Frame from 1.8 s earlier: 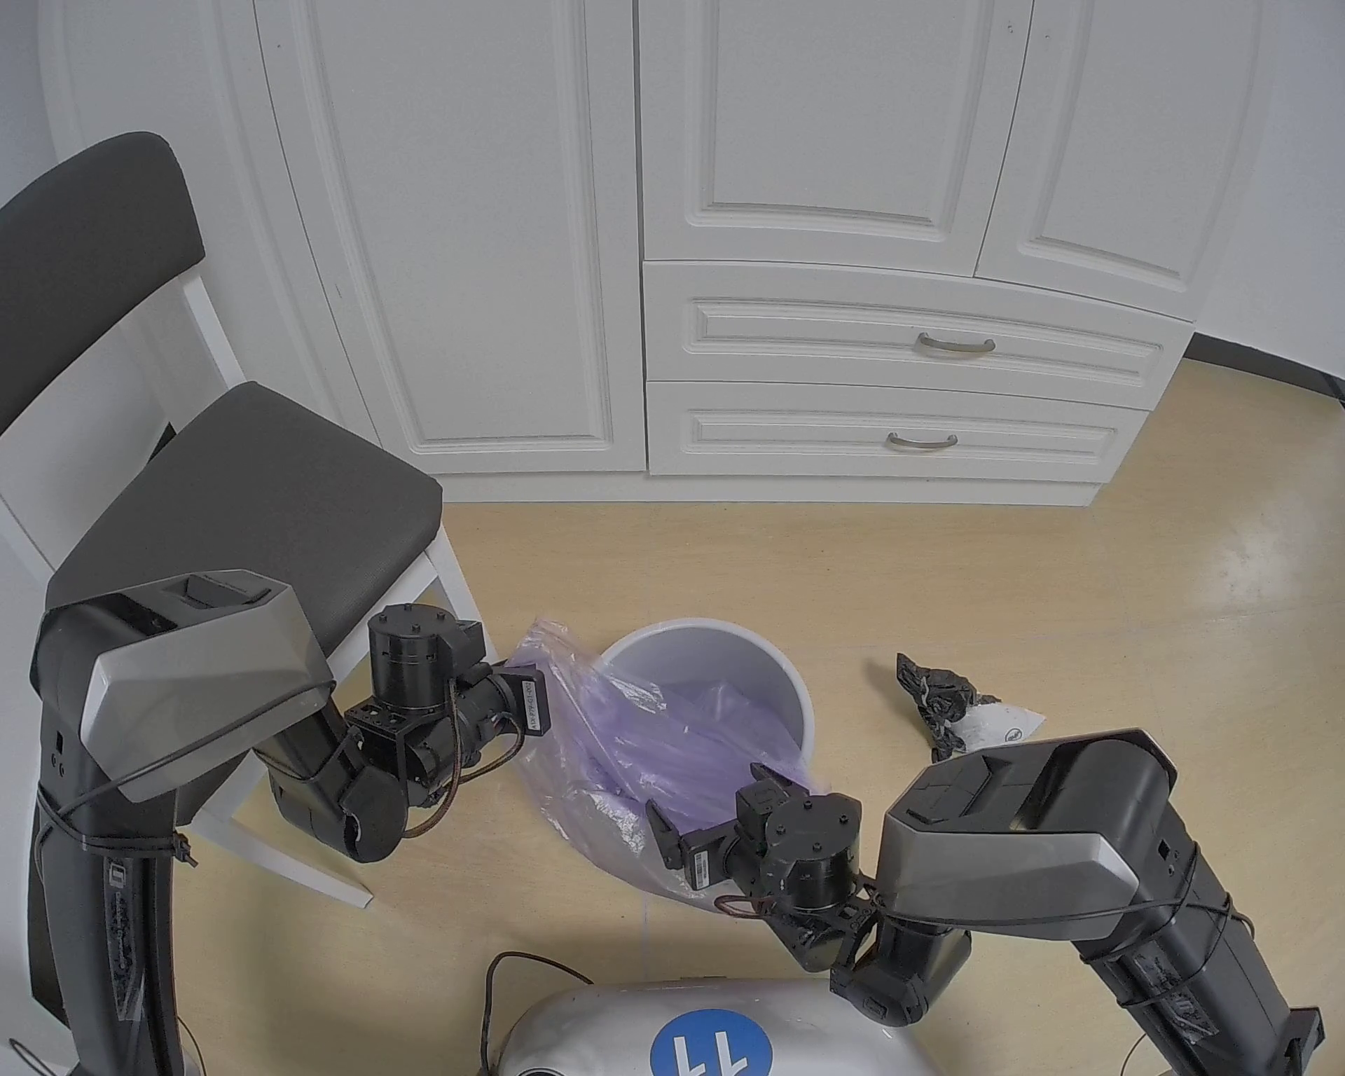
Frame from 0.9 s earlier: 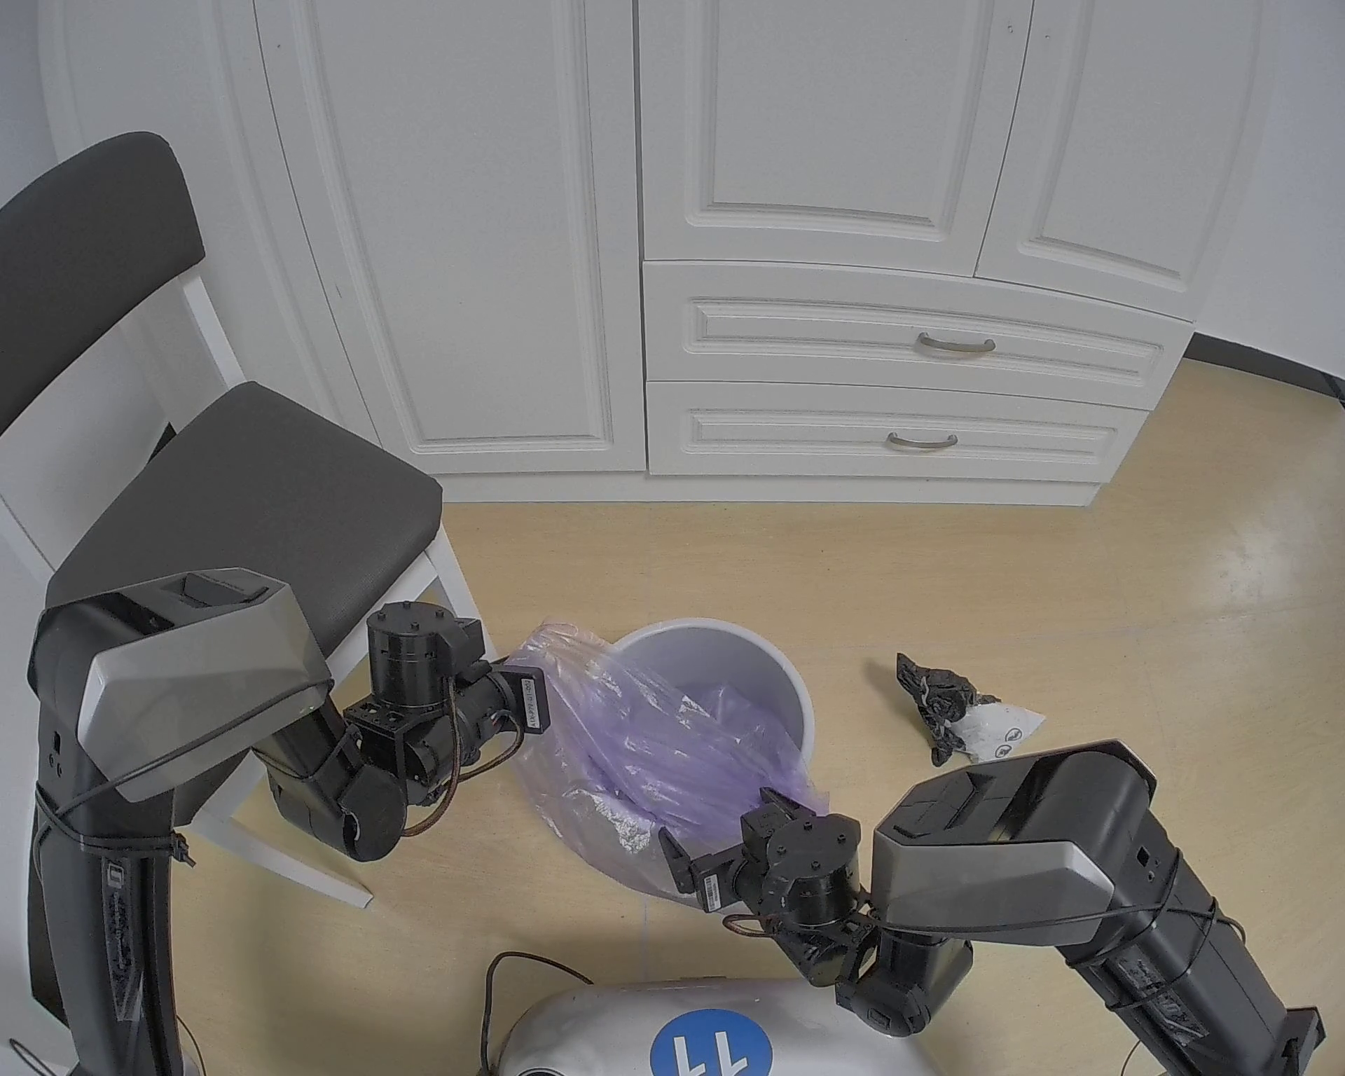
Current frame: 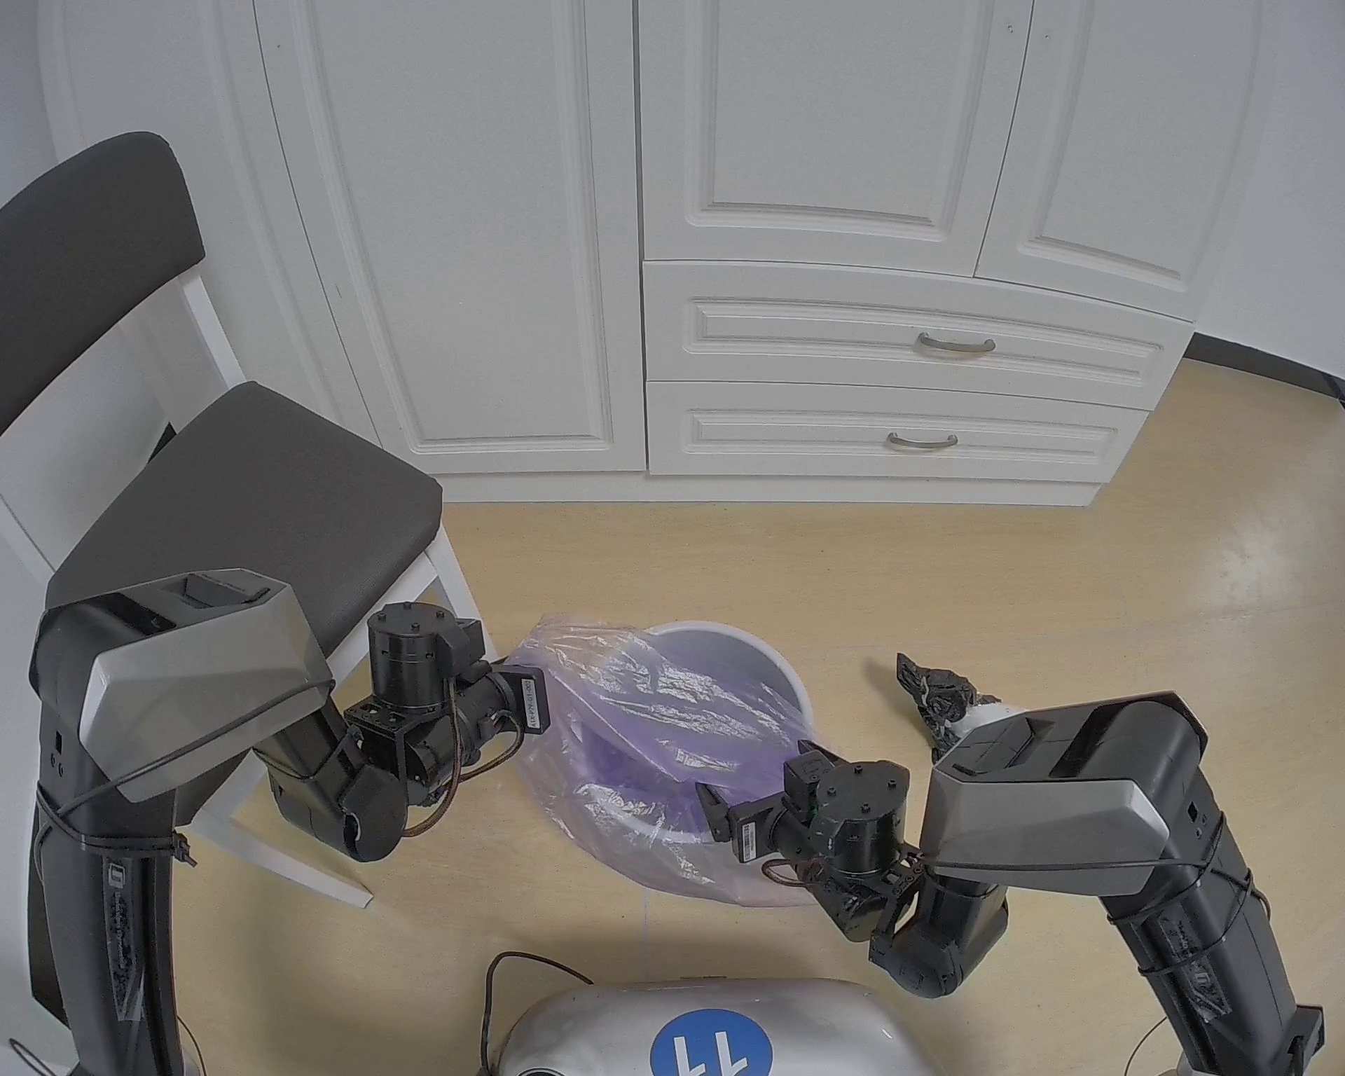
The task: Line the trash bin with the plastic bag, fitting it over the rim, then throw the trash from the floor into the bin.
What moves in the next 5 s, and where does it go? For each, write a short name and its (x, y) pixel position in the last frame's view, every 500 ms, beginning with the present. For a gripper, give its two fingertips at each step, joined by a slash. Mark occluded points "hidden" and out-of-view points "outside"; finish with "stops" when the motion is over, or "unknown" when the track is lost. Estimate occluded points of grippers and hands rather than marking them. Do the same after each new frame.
purple plastic bag: (668, 765) (670, 769) (680, 759) (684, 733) (686, 706) (694, 706) (702, 706) (709, 706) (705, 708) (707, 715) (705, 733)
robot's left gripper: (525, 661)/(530, 662) (525, 665)/(530, 665) (513, 677)/(539, 679) (483, 690)/(579, 711) (484, 657)/(586, 680) (500, 640)/(603, 662) (524, 641)/(626, 654) (511, 646)/(602, 628) (494, 631)/(580, 607) (493, 636)/(576, 607) (481, 654)/(561, 624)
robot's right gripper: (704, 777)/(801, 745) (712, 783)/(782, 759) (772, 688)/(777, 688) (773, 629)/(778, 629) (766, 554)/(770, 554) (774, 555)/(797, 561) (753, 591)/(842, 600) (803, 618)/(891, 627) (815, 613)/(899, 624) (806, 627)/(889, 640) (812, 650)/(889, 663)

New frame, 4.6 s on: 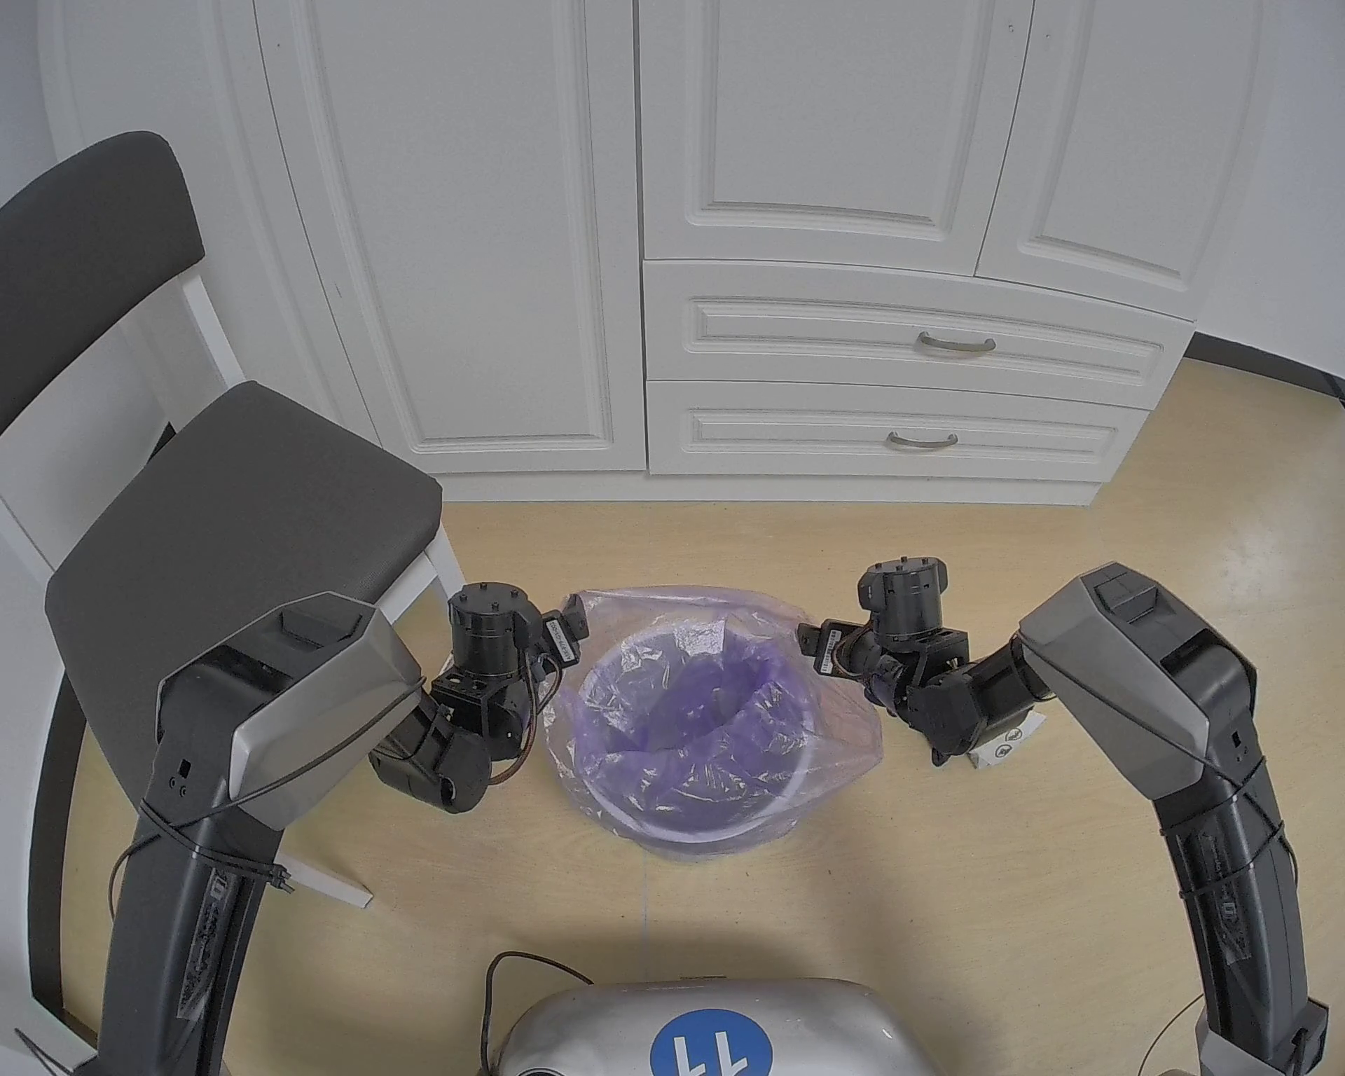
purple plastic bag: (708, 717) (704, 738) (700, 737) (697, 736) (693, 736) (699, 737) (710, 734) (736, 721) stops
round white trash bin: (693, 731) (693, 731) (693, 731) (692, 730) (691, 729) (698, 730) (711, 729) (738, 719) stops
robot's left gripper: (492, 632)/(574, 602) (479, 665)/(559, 637) (454, 664)/(540, 642) (460, 646)/(553, 629) (478, 650)/(575, 635) (481, 665)/(579, 655) (513, 700)/(614, 700) (528, 693)/(629, 692) (551, 716)/(654, 719) (524, 737)/(623, 752) (491, 749)/(589, 770)
robot's right gripper: (806, 627)/(887, 641) (813, 651)/(890, 664) (819, 613)/(903, 628) (765, 638)/(856, 646) (734, 679)/(827, 683) (783, 736)/(875, 714) (782, 807)/(871, 767) (751, 779)/(842, 744) (734, 781)/(828, 745) (748, 760)/(843, 726) (782, 736)/(874, 703)

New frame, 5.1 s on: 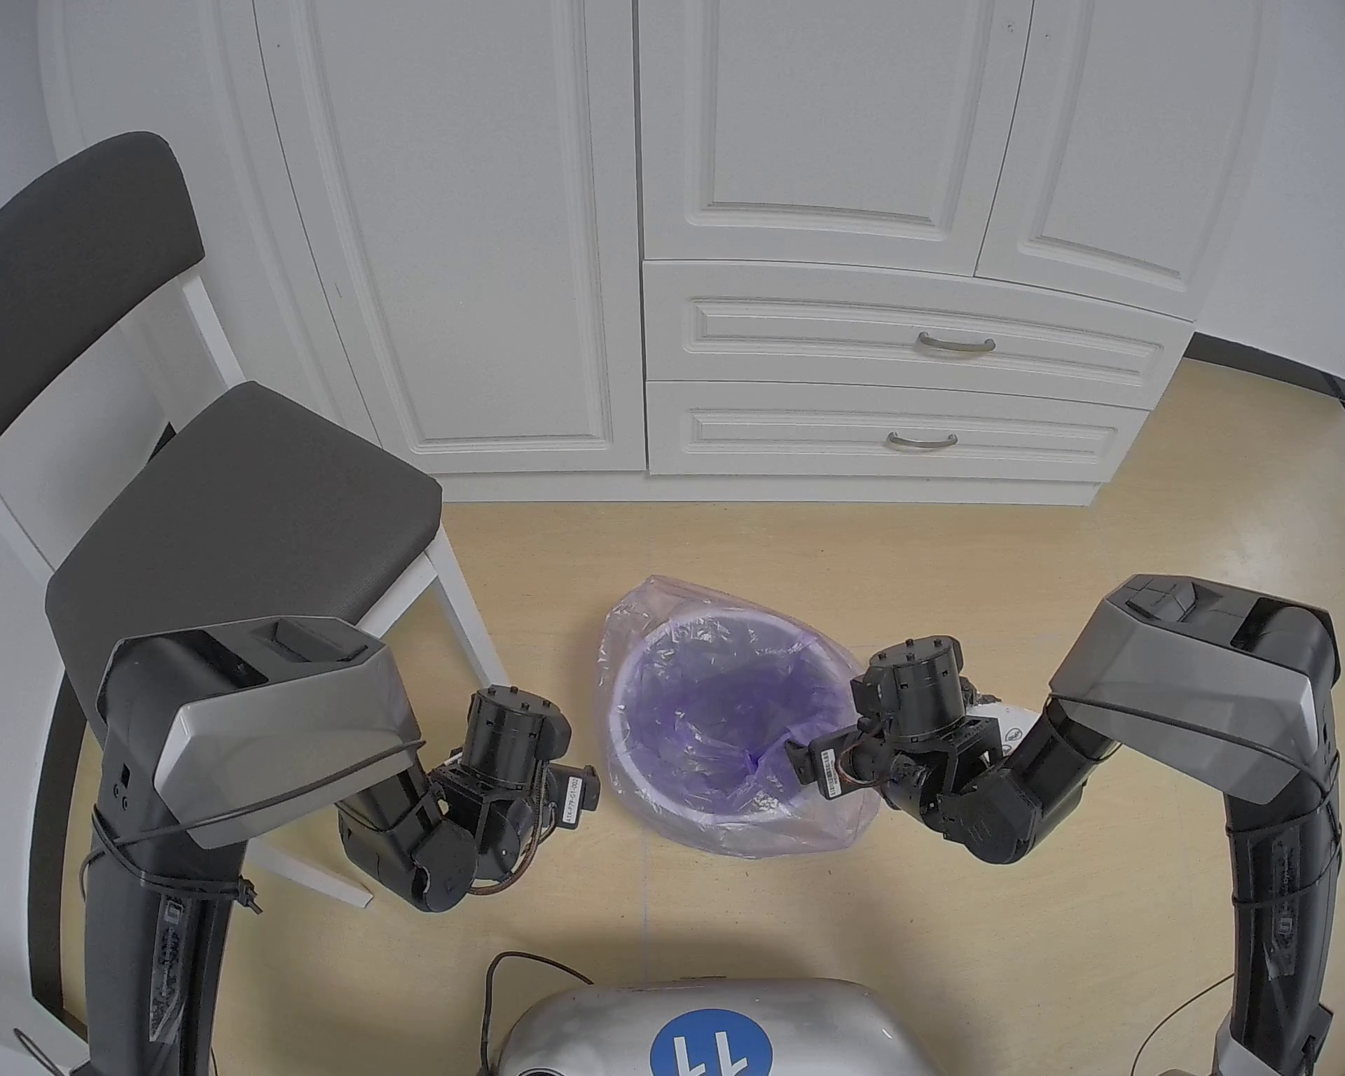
robot's left gripper: (490, 751)/(587, 772) (489, 747)/(586, 767) (491, 745)/(589, 764) (492, 742)/(591, 762) (498, 735)/(597, 754) (498, 736)/(597, 755) (498, 737)/(597, 756) (501, 729)/(601, 746) stops
robot's right gripper: (792, 742)/(883, 708) (779, 719)/(870, 693) (768, 765)/(859, 733) (798, 827)/(882, 768) (779, 743)/(871, 707) (813, 790)/(899, 739) (834, 821)/(913, 761) (819, 817)/(898, 766) (857, 818)/(929, 760) (876, 740)/(950, 692) (838, 689)/(913, 685)

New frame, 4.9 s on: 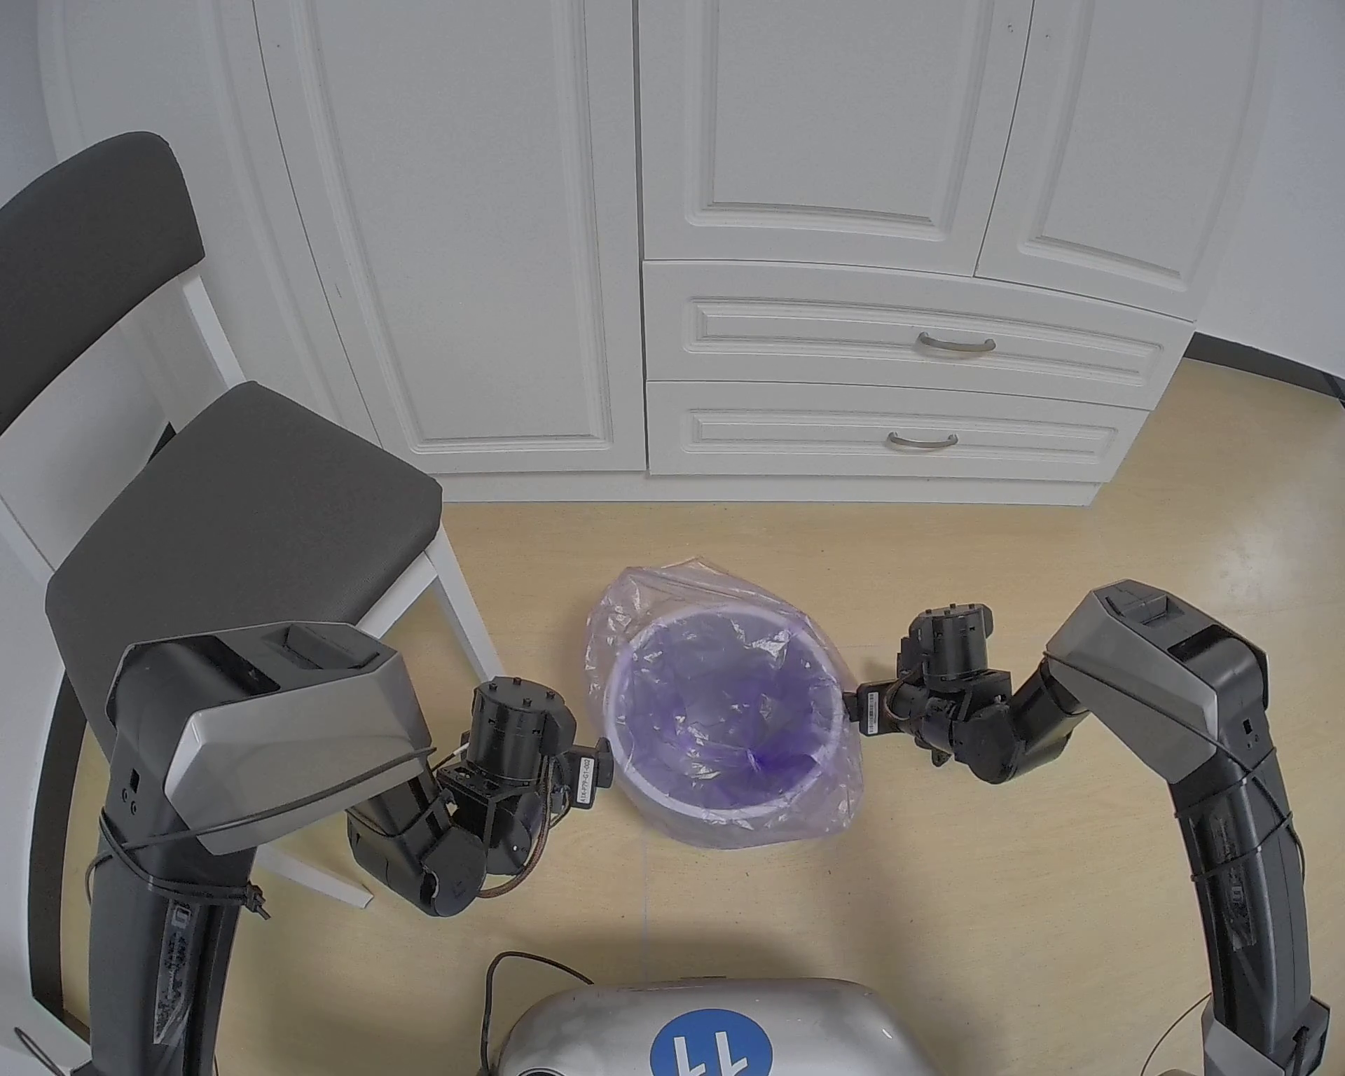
purple plastic bag: (723, 708) (724, 711) (724, 712) (721, 712) (723, 712) (723, 714) (723, 730) (726, 735) stops
robot's left gripper: (502, 728)/(601, 745) (510, 703)/(609, 716) (508, 669)/(600, 663) (477, 673)/(560, 659) (501, 618)/(589, 609) (520, 630)/(608, 628) (520, 675)/(602, 679) (521, 661)/(600, 668) (516, 683)/(593, 695) (484, 651)/(566, 666) (493, 590)/(585, 608)
robot's right gripper: (839, 695)/(915, 684) (841, 719)/(914, 728) (840, 725)/(912, 735) (840, 725)/(912, 736) (840, 726)/(912, 736) (841, 725)/(913, 736) (841, 725)/(913, 736) (841, 724)/(913, 734) (845, 724)/(916, 735) (856, 720)/(928, 725) (883, 682)/(958, 682)

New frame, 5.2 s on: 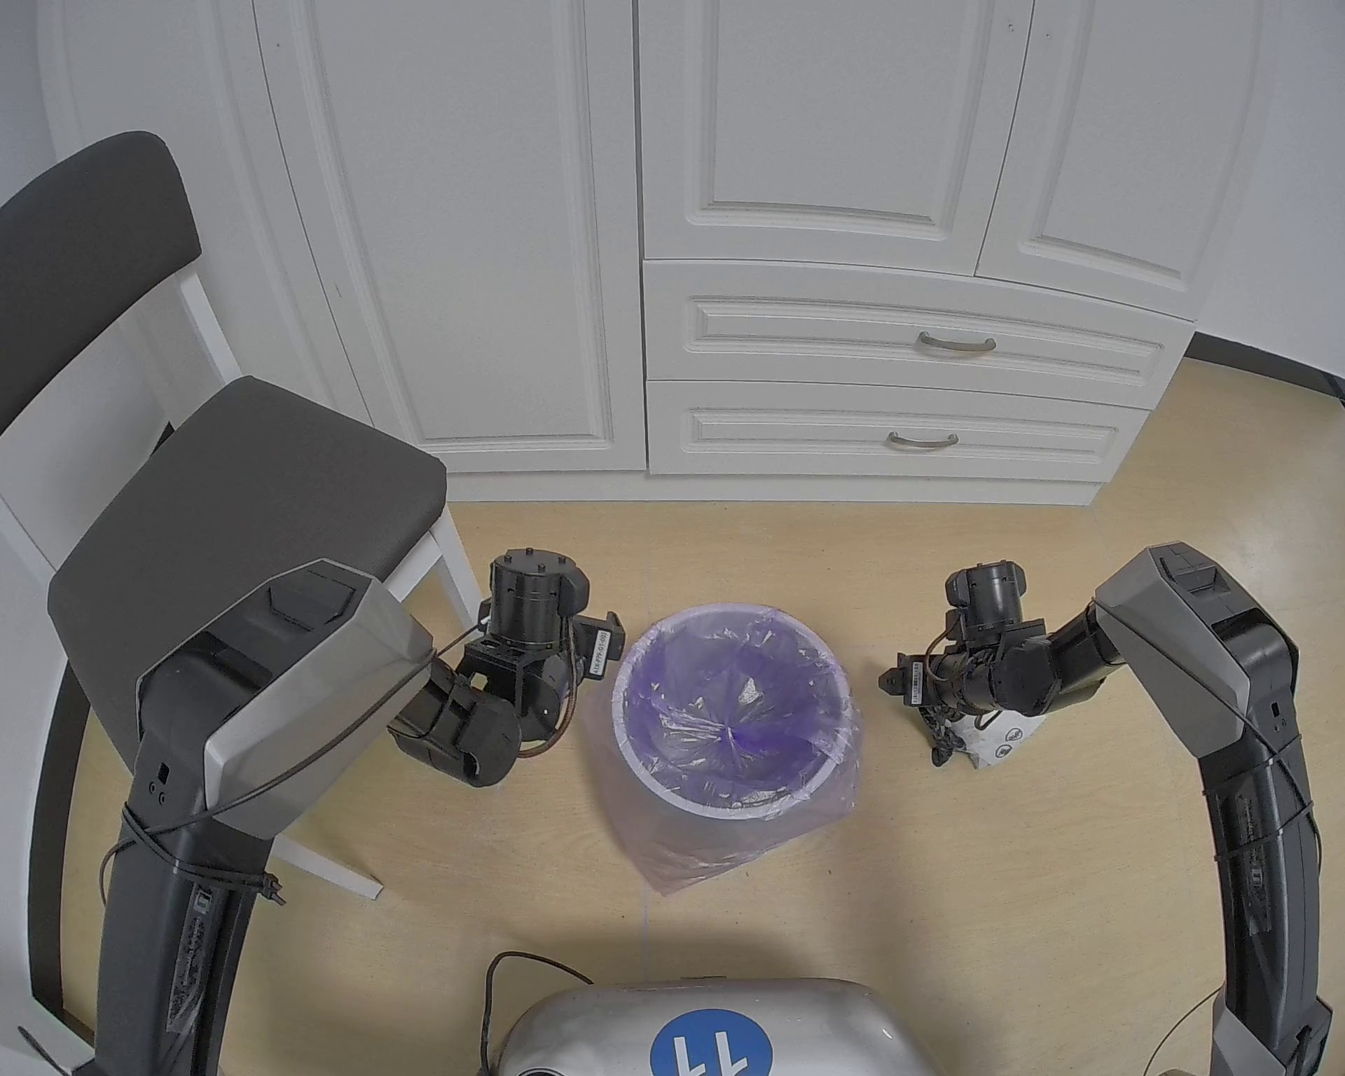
robot's left gripper: (514, 597)/(608, 618) (528, 599)/(631, 622) (471, 619)/(592, 644) (366, 566)/(486, 576) (292, 501)/(413, 508) (162, 496)/(270, 505) (121, 474)/(218, 488) (186, 589)/(282, 616) (176, 601)/(268, 642) (120, 618)/(204, 662) (72, 694)/(161, 753)
robot's right gripper: (887, 681)/(962, 679) (902, 677)/(976, 674) (910, 660)/(982, 656) (949, 643)/(1020, 633) (1003, 607)/(1082, 600) (1146, 557)/(1220, 595) (1195, 605)/(1268, 656) (1163, 660)/(1230, 714) (1223, 718)/(1290, 761) (1318, 745)/outside (1301, 623)/outside

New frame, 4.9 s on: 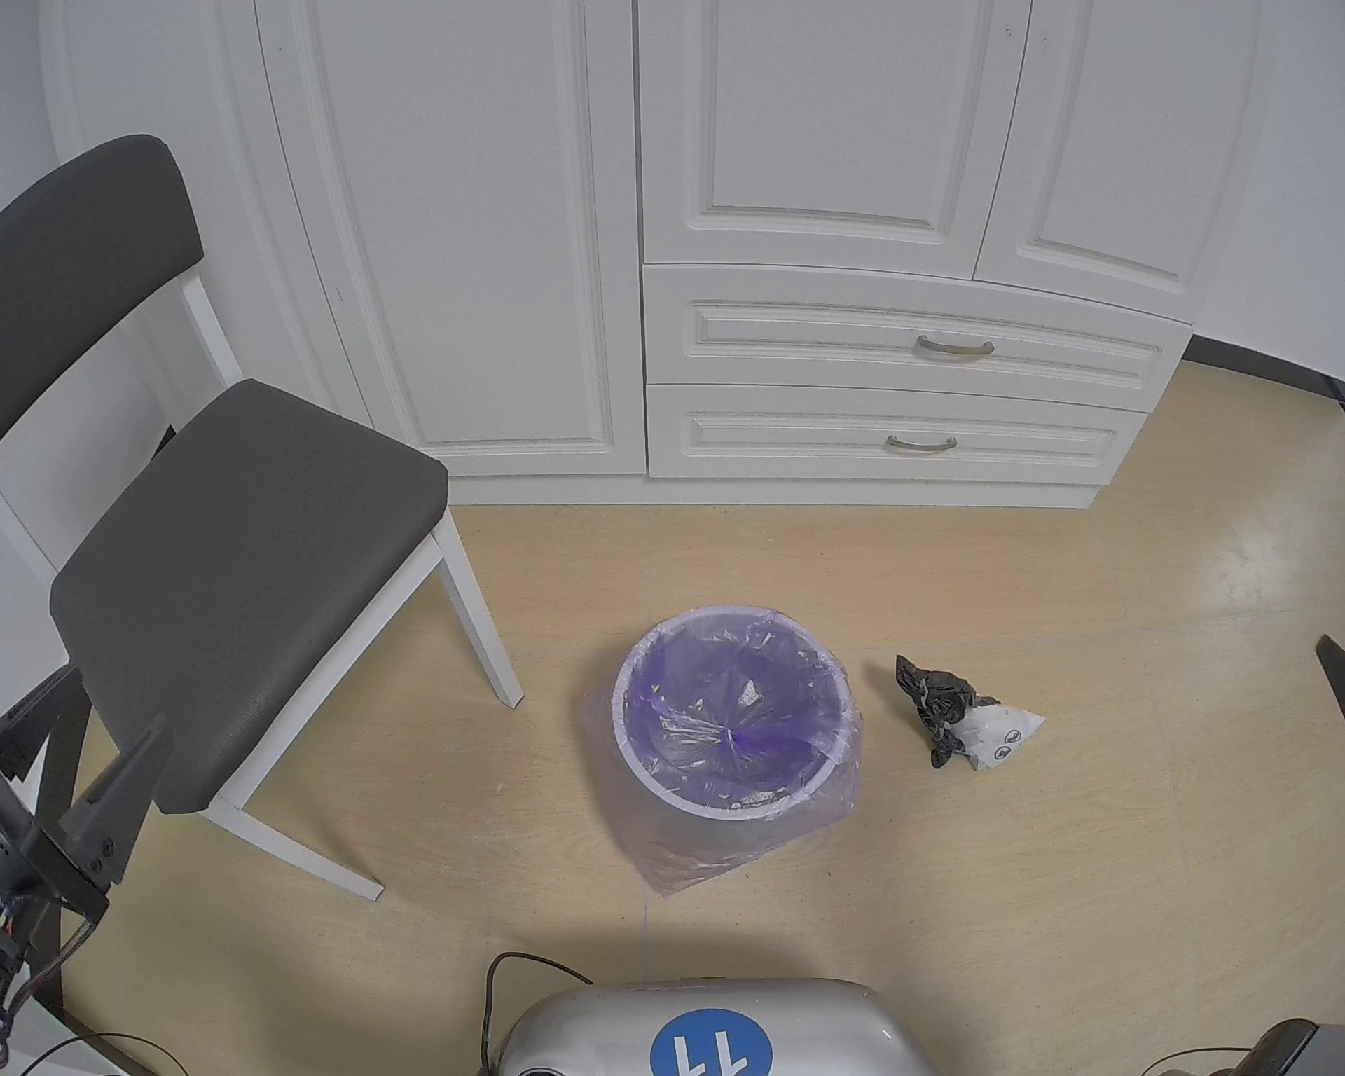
robot's left gripper: (77, 678)/(163, 731) (64, 641)/(154, 691) (73, 622)/(165, 661) (77, 632)/(170, 667) (97, 675)/(194, 713) (61, 637)/(156, 654) (102, 587)/(208, 587) (148, 575)/(260, 578) (158, 578)/(271, 584) (147, 574)/(261, 578) (154, 583)/(268, 589)
robot's right gripper: (1323, 642)/outside (1236, 617)/(1303, 640) (1190, 607)/(1266, 628) (1078, 645)/(1169, 631) (1007, 699)/(1102, 673) (990, 704)/(1077, 700) (973, 610)/(1059, 608) (957, 636)/(1026, 647) (914, 671)/(976, 692) (910, 687)/(970, 708) (930, 682)/(988, 701)

